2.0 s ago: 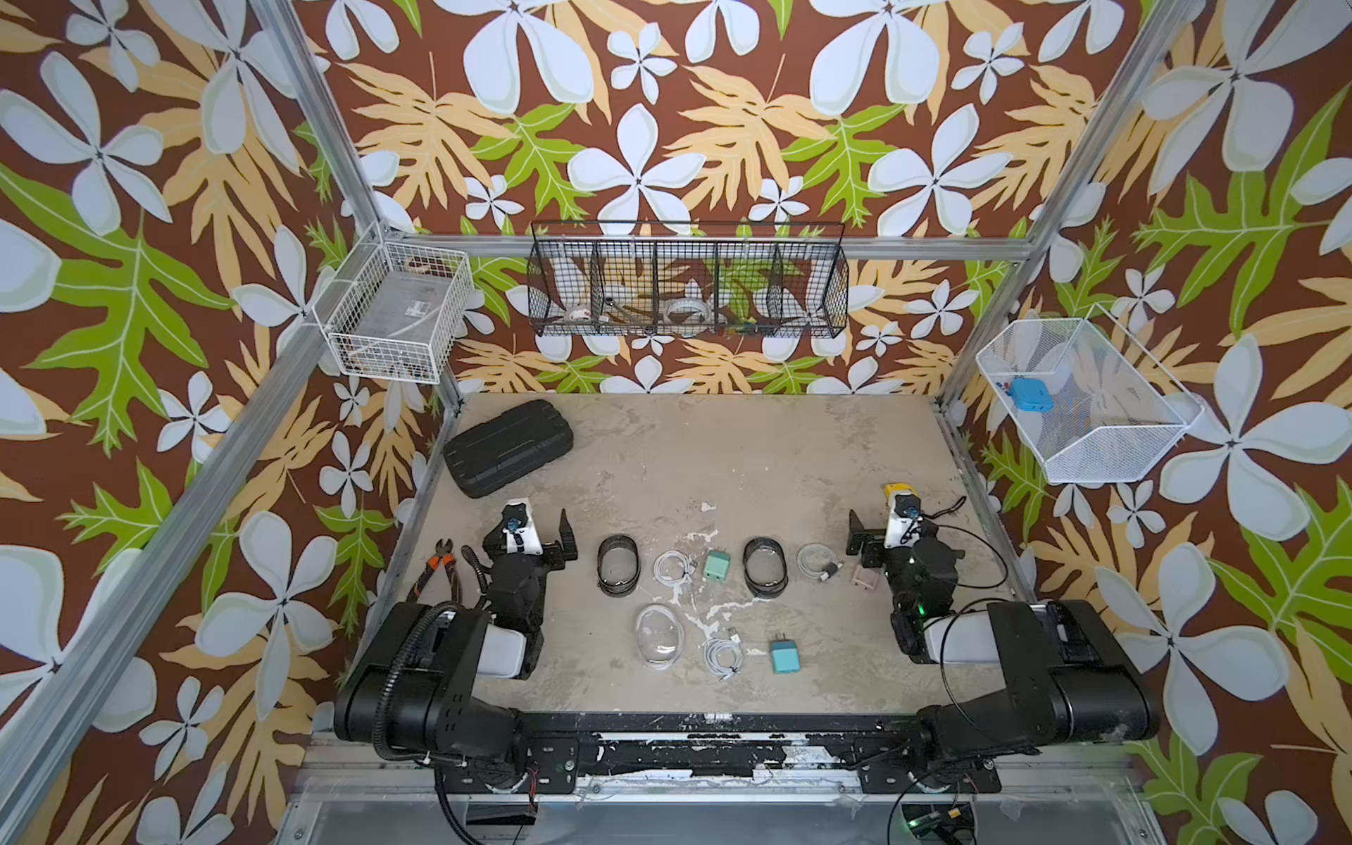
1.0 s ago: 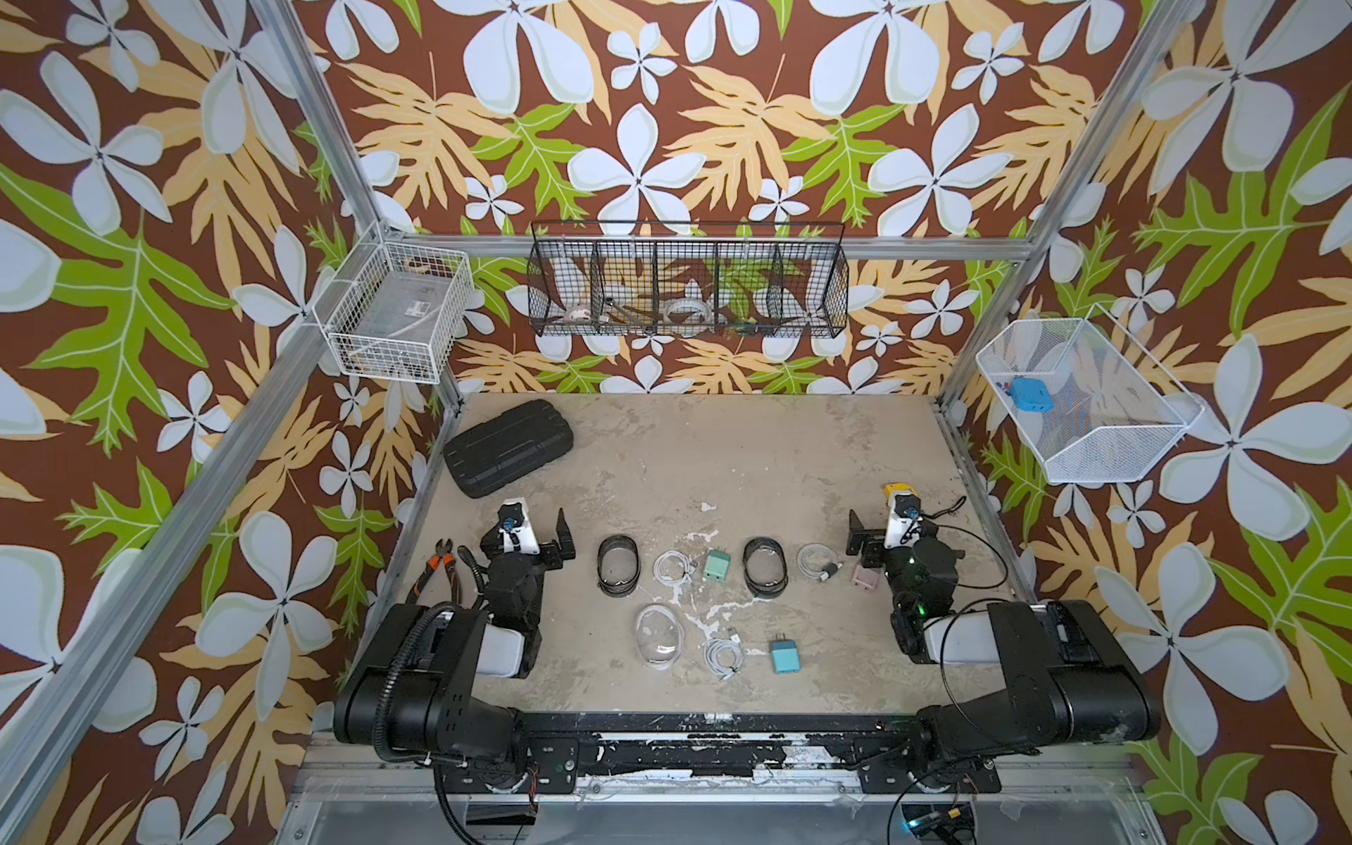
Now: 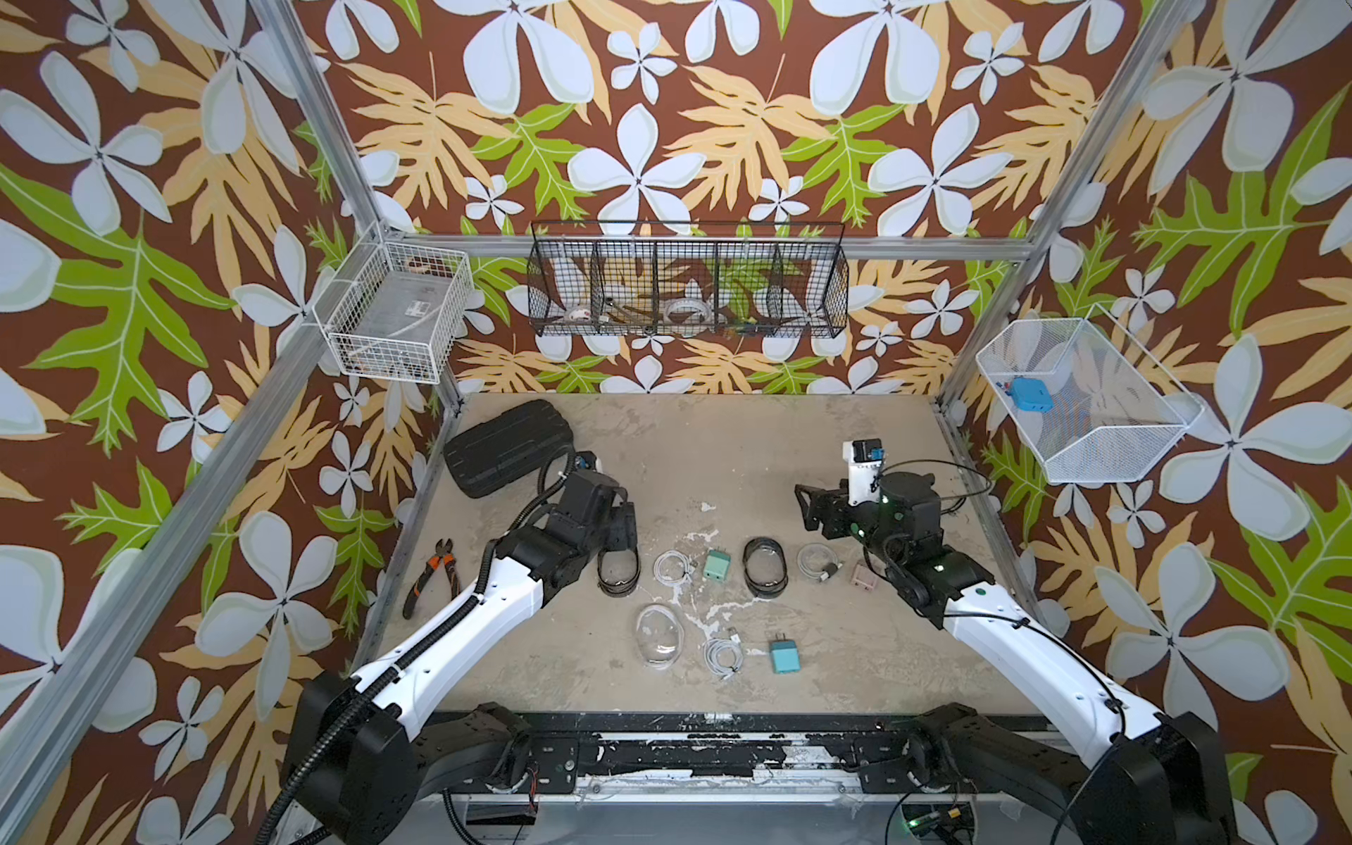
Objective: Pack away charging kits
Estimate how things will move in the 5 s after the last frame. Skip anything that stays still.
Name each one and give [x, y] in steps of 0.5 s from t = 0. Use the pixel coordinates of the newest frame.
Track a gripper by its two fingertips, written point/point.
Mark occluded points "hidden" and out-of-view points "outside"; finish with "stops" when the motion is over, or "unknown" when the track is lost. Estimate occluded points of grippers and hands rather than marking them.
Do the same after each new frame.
robot's left gripper: [585, 518]/[628, 514] [611, 560]/[654, 561] [616, 558]/[655, 560] [609, 554]/[641, 557] [614, 564]/[626, 564] [618, 557]/[620, 558] [623, 568]/[625, 568] [621, 555]/[622, 555] stops
robot's right gripper: [798, 487]/[840, 482] [767, 511]/[803, 502] [763, 514]/[798, 506] [761, 517]/[796, 509] [759, 519]/[792, 512] [760, 517]/[791, 510] [720, 545]/[740, 535] [676, 558]/[690, 551] [679, 564]/[692, 557] [684, 563]/[684, 563] [680, 533]/[681, 532]

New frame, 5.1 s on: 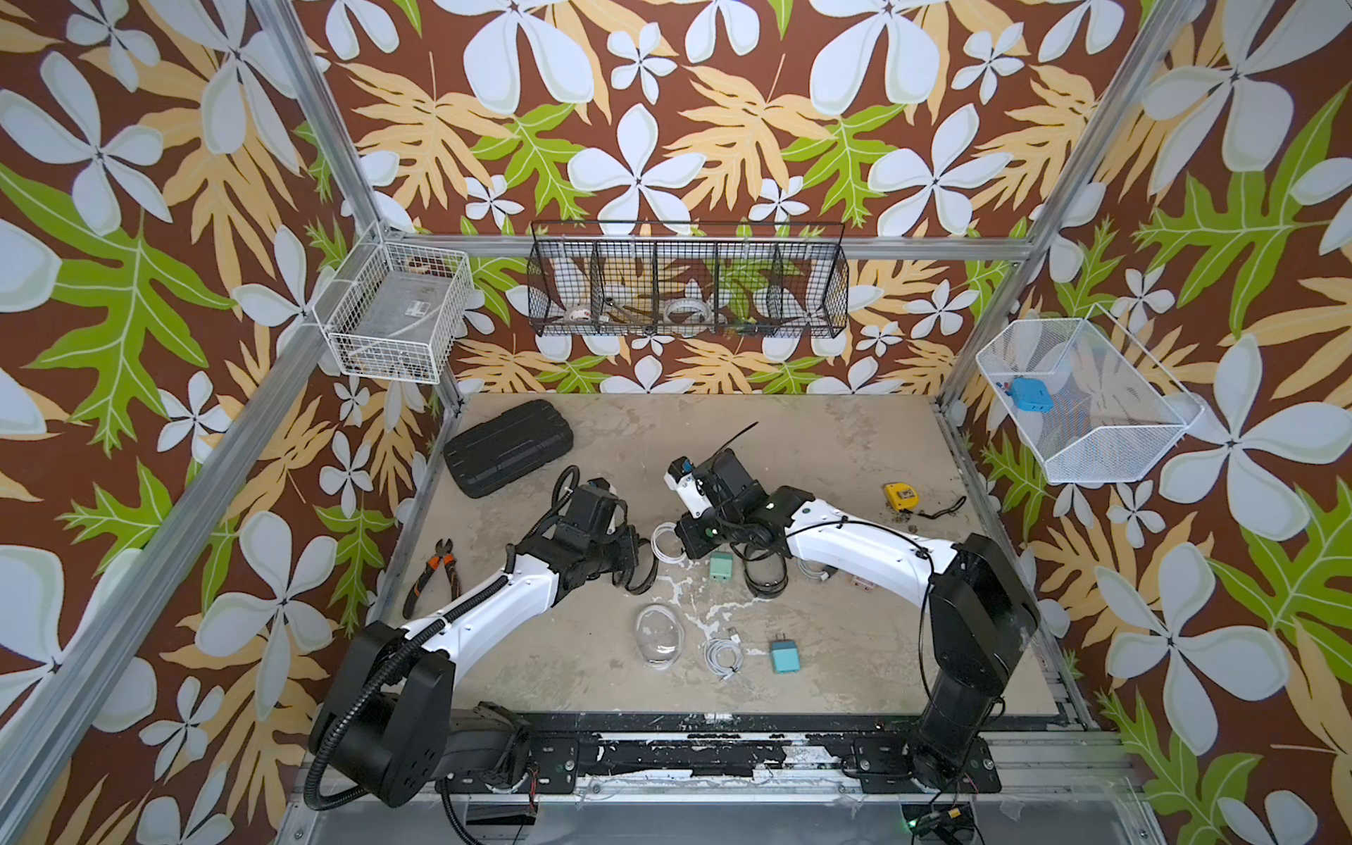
coiled white cable: [670, 543] [658, 557] [655, 566] stops
robot's right gripper: [677, 533]/[677, 532] [666, 552]/[666, 552] [661, 547]/[661, 546] [658, 556]/[659, 556] [651, 548]/[651, 548] [650, 555]/[651, 555] [645, 553]/[651, 549] [663, 548]/[682, 539] [700, 558]/[728, 548] [707, 566]/[732, 559] [705, 568]/[727, 561]

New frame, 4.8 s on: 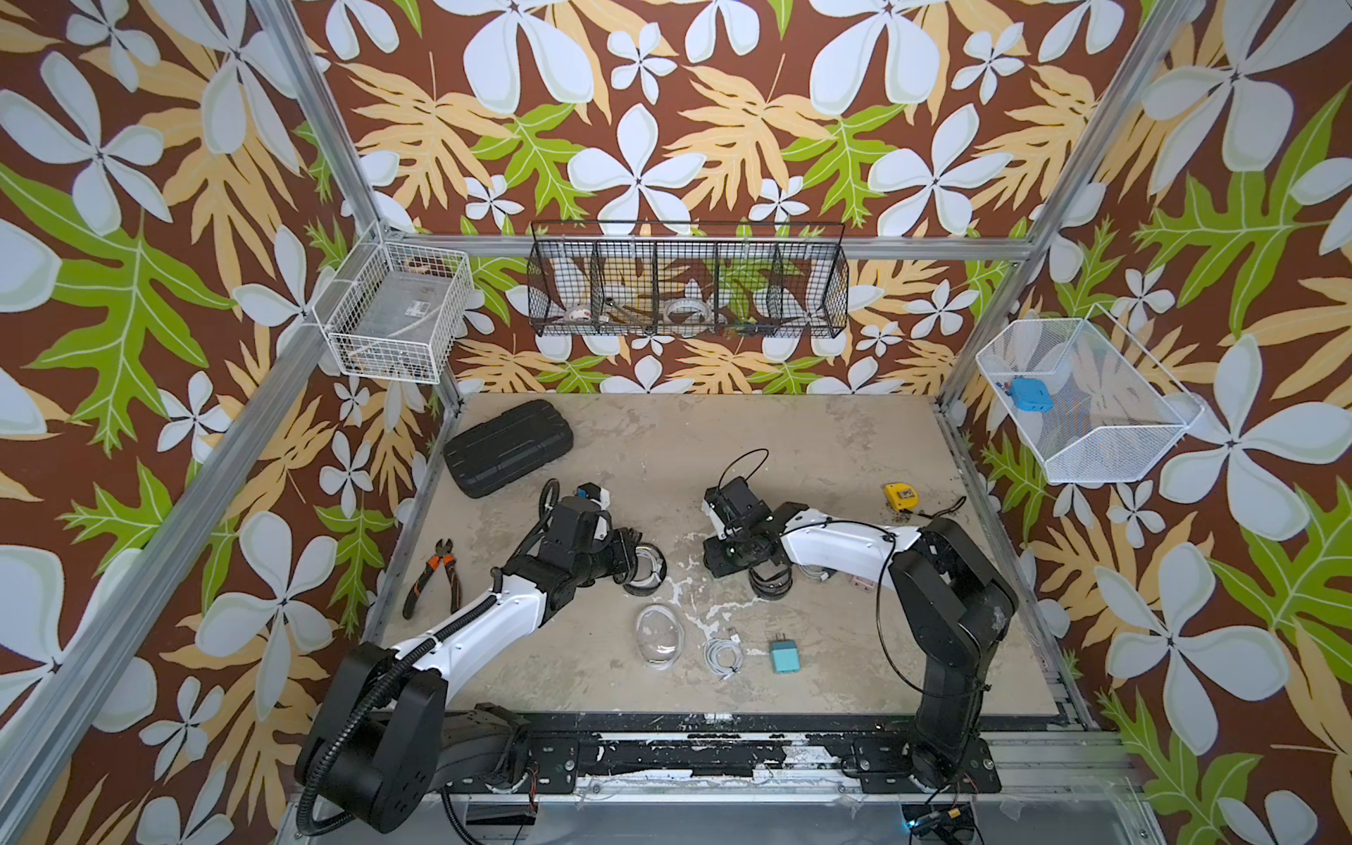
robot's left gripper: [632, 545]/[634, 545] [635, 546]/[636, 545] [649, 544]/[651, 543] [651, 551]/[652, 550] [649, 546]/[650, 545] [649, 548]/[650, 548] [648, 546]/[649, 546] [650, 543]/[651, 543] [664, 551]/[676, 548] [633, 556]/[657, 550] [632, 564]/[654, 557]
robot's right gripper: [706, 563]/[724, 558] [709, 566]/[721, 561] [668, 545]/[681, 540] [655, 564]/[667, 559] [651, 558]/[664, 553] [655, 565]/[667, 560] [648, 558]/[672, 547] [684, 548]/[705, 539] [684, 541]/[700, 534] [674, 554]/[686, 549] [674, 561]/[683, 558]

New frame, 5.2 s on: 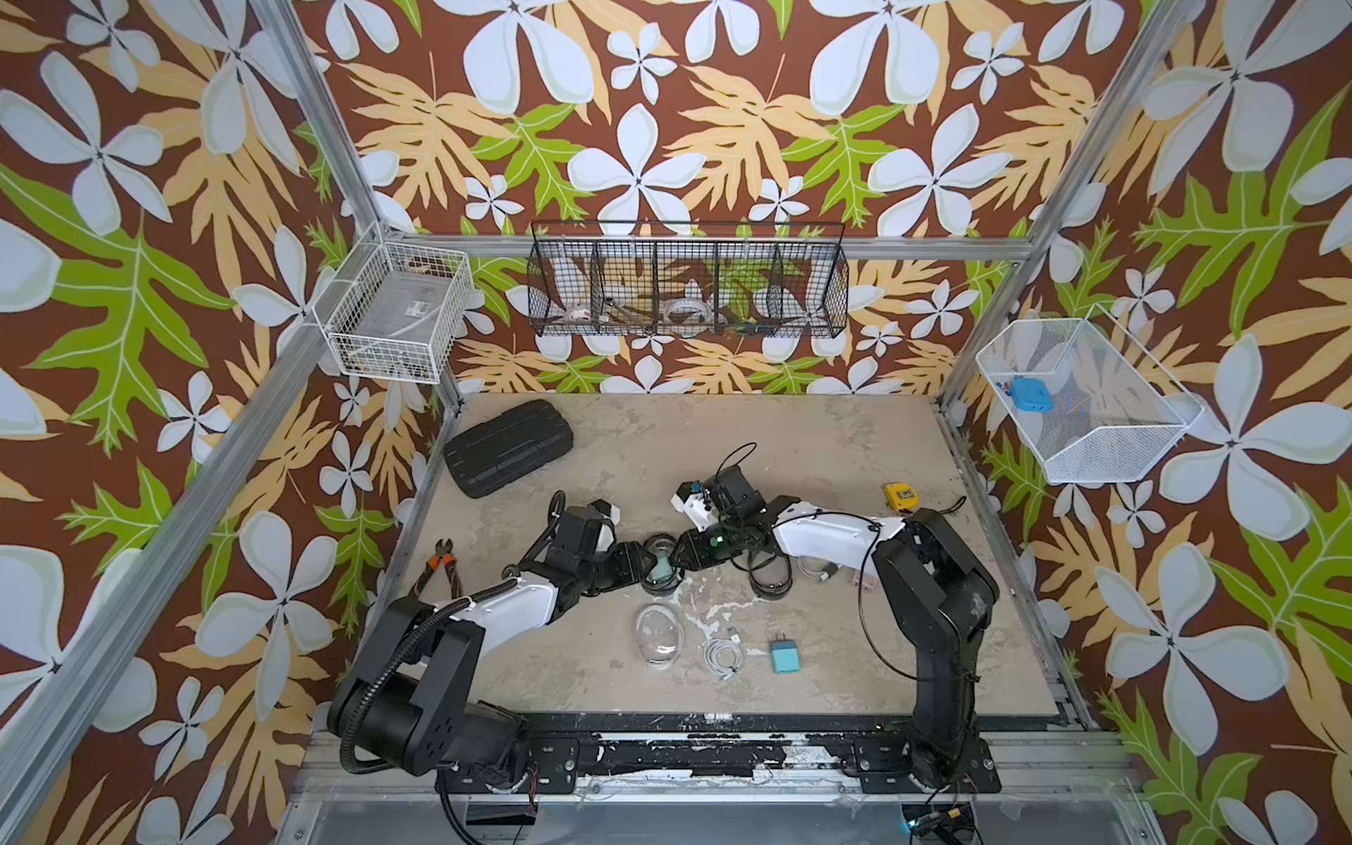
clear oval pouch with black rim: [661, 564] [661, 568] [670, 570] [672, 568] [674, 568] [677, 565] [676, 555] [674, 525] [679, 492] [682, 477] [684, 482]
coiled white cable: [661, 566] [661, 570] [670, 572] [672, 570] [674, 570] [677, 567] [676, 558] [674, 530] [681, 497] hidden hidden
mint green charger: [661, 568] [663, 575] [670, 576] [674, 572] [677, 572] [679, 572] [679, 562] [679, 533] [687, 499] [691, 486] [693, 488]
robot's left gripper: [636, 567]/[656, 560] [635, 572]/[654, 566] [635, 581]/[659, 572] [644, 578]/[666, 568] [658, 575]/[676, 564] [669, 570]/[683, 559] [670, 567]/[677, 560] [671, 510]/[677, 501] [677, 495]/[681, 484] [684, 486]/[688, 474] [686, 489]/[691, 477]
robot's right gripper: [670, 562]/[679, 560] [673, 565]/[673, 565] [685, 565]/[686, 564] [688, 564]/[689, 563] [690, 565]/[691, 564] [690, 563]/[690, 563] [689, 547]/[695, 544] [691, 538]/[698, 533] [678, 515]/[686, 511] stops

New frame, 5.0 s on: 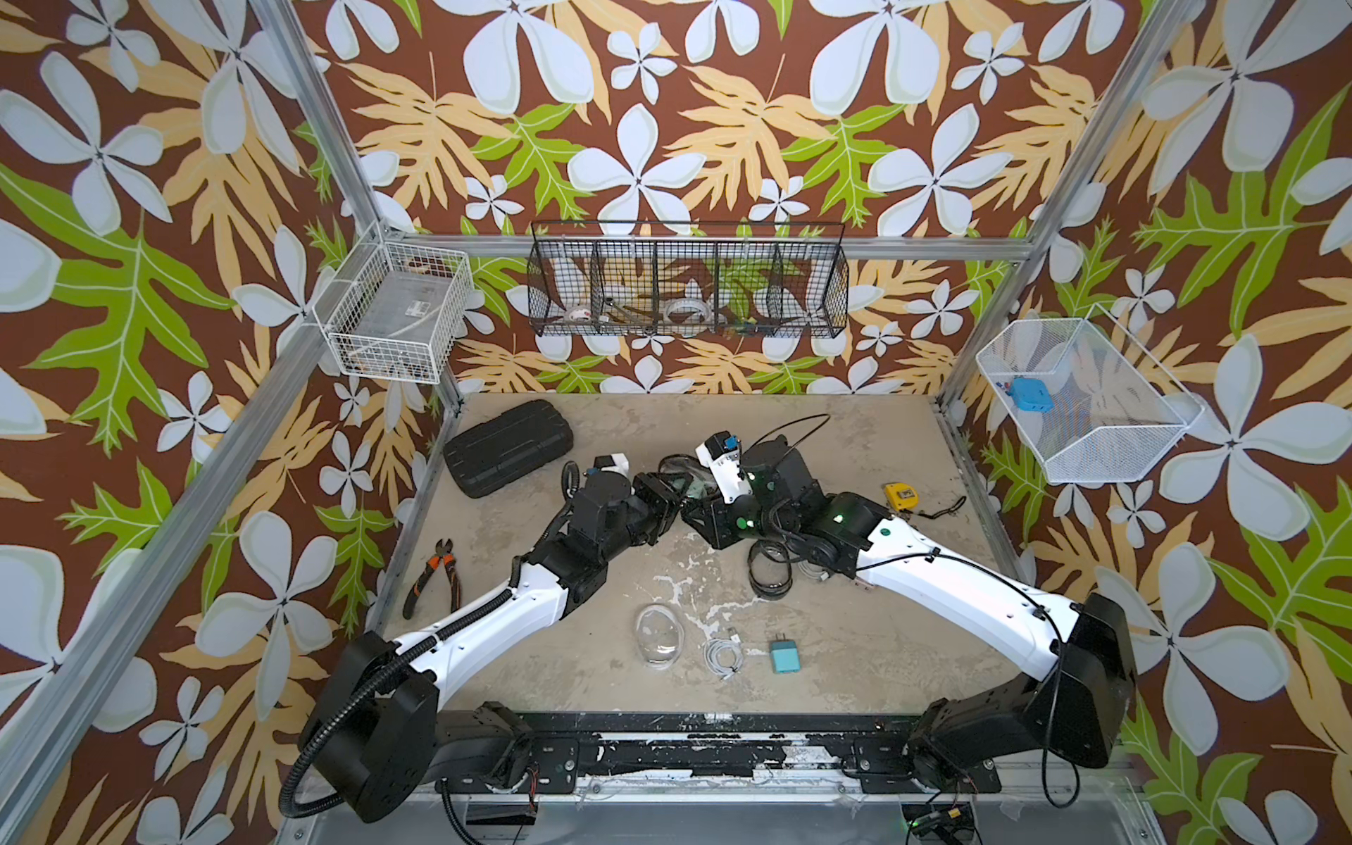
robot's right gripper: [683, 514]/[693, 510] [690, 511]/[701, 508] [678, 511]/[690, 508] [675, 505]/[684, 503] [685, 507]/[685, 507] [699, 510]/[699, 510] [723, 504]/[723, 504] [687, 509]/[692, 507] stops

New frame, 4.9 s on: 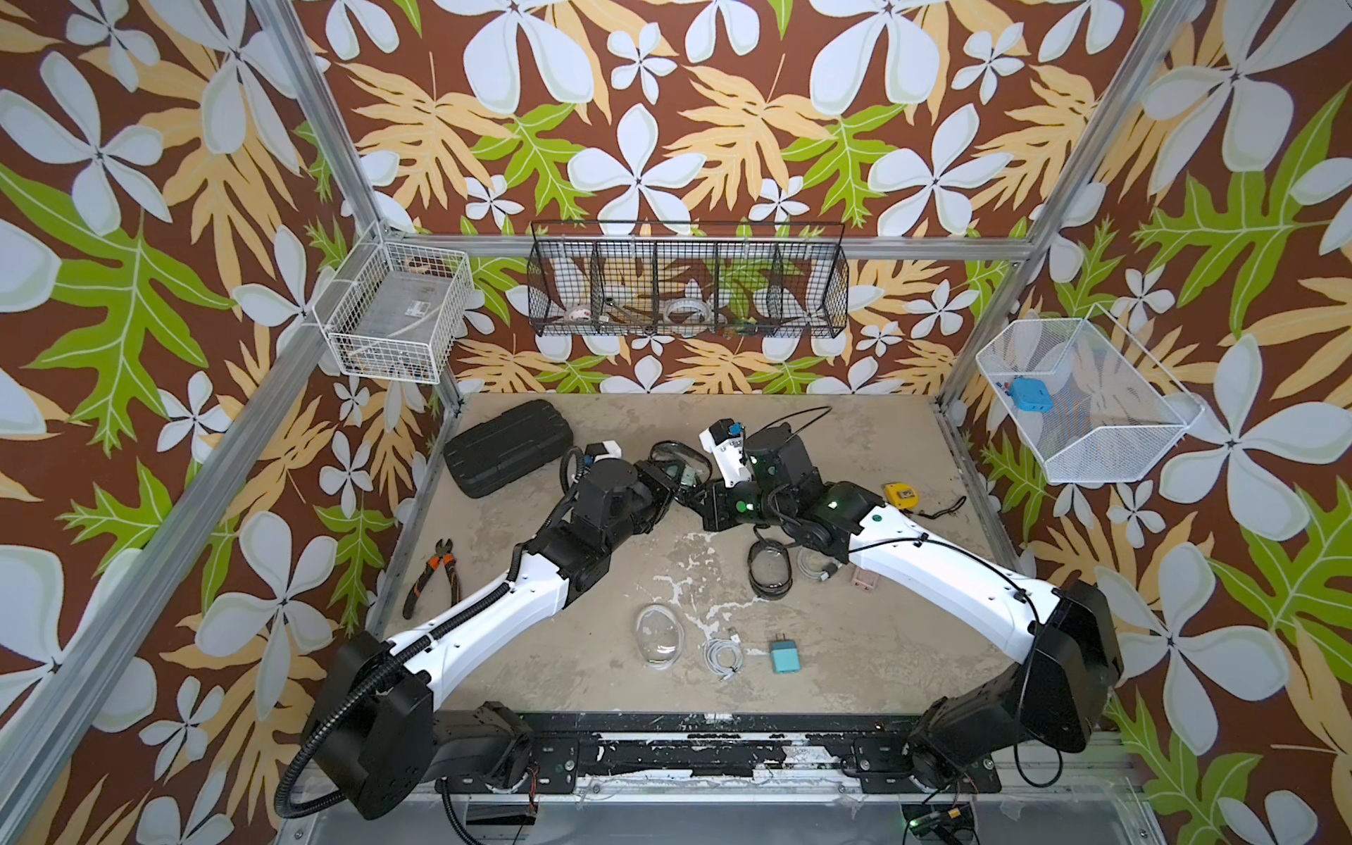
clear oval pouch with black rim: [680, 469] [684, 471] [684, 475] [706, 496] [710, 511] [710, 520] [710, 516] [708, 505] [703, 495] [692, 488] [680, 477]
coiled white cable: [682, 473] [687, 475] [687, 480] [706, 501] [710, 514] [710, 521] [710, 516] [708, 505] [703, 496] [692, 490] [680, 480]
mint green charger: [687, 475] [691, 480] [691, 484] [708, 507] [709, 518] [708, 523] [705, 517] [703, 511] [700, 506] [691, 498] [682, 486]
robot's left gripper: [677, 477]/[683, 465] [678, 476]/[685, 465] [679, 479]/[686, 468] [703, 496]/[709, 490] [717, 523]/[720, 523] [719, 523]/[721, 524] [710, 532]/[716, 534] [708, 505]/[709, 504] [710, 495]/[712, 492] [690, 486]/[693, 476] [680, 480]/[683, 468]
robot's right gripper: [684, 499]/[684, 499] [700, 504]/[700, 504] [724, 501]/[725, 501] [752, 466]/[759, 463] [739, 515]/[747, 502] [729, 530]/[729, 530] [726, 517]/[726, 517] [721, 511]/[722, 511] [721, 503]/[723, 502] [718, 519]/[721, 514] [700, 522]/[706, 515]

